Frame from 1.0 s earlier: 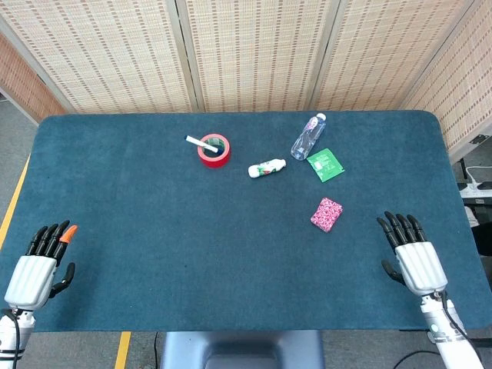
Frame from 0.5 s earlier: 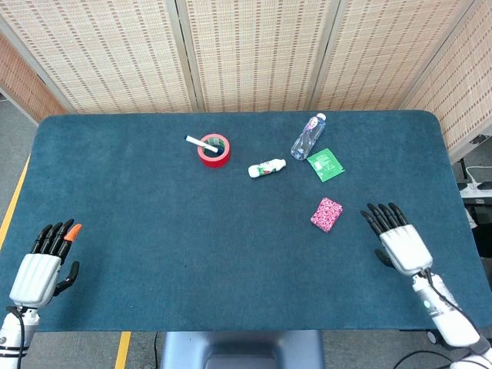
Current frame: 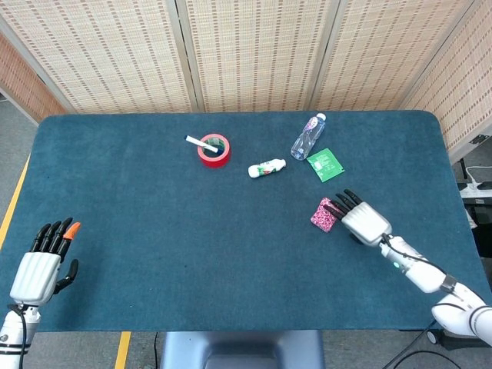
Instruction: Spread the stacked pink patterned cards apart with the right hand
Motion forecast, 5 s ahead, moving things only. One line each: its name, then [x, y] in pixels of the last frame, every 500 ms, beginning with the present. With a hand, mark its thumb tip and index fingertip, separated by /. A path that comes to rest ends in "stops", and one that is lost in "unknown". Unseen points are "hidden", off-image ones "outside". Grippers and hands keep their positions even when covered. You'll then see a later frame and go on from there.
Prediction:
pink patterned cards: [327, 214] [327, 214] [327, 214] [327, 214] [327, 215] [327, 215] [325, 215] [311, 227] [296, 244] [293, 249] [293, 249]
right robot hand: [347, 231]/[324, 206] [334, 224]/[314, 205] [330, 222]/[313, 206] [330, 222]/[315, 207] [331, 222]/[316, 207] [330, 222]/[315, 207] [328, 222]/[313, 207] [315, 234]/[299, 219] [300, 250]/[279, 234] [303, 248]/[280, 228] [319, 234]/[298, 212]

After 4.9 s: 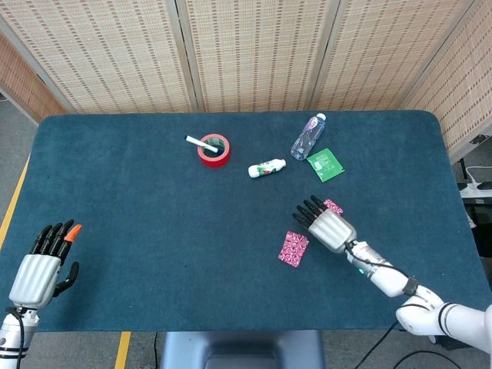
pink patterned cards: [327, 215] [327, 215] [327, 215] [327, 215] [327, 215] [327, 215] [326, 215] [323, 217] [321, 238] [330, 264] [330, 263]
right robot hand: [314, 237]/[293, 214] [332, 225]/[313, 204] [331, 222]/[314, 204] [329, 222]/[314, 207] [329, 222]/[315, 208] [329, 222]/[315, 208] [328, 221]/[315, 206] [326, 224]/[311, 210] [325, 245]/[308, 230] [336, 269]/[318, 253] [342, 263]/[321, 240]

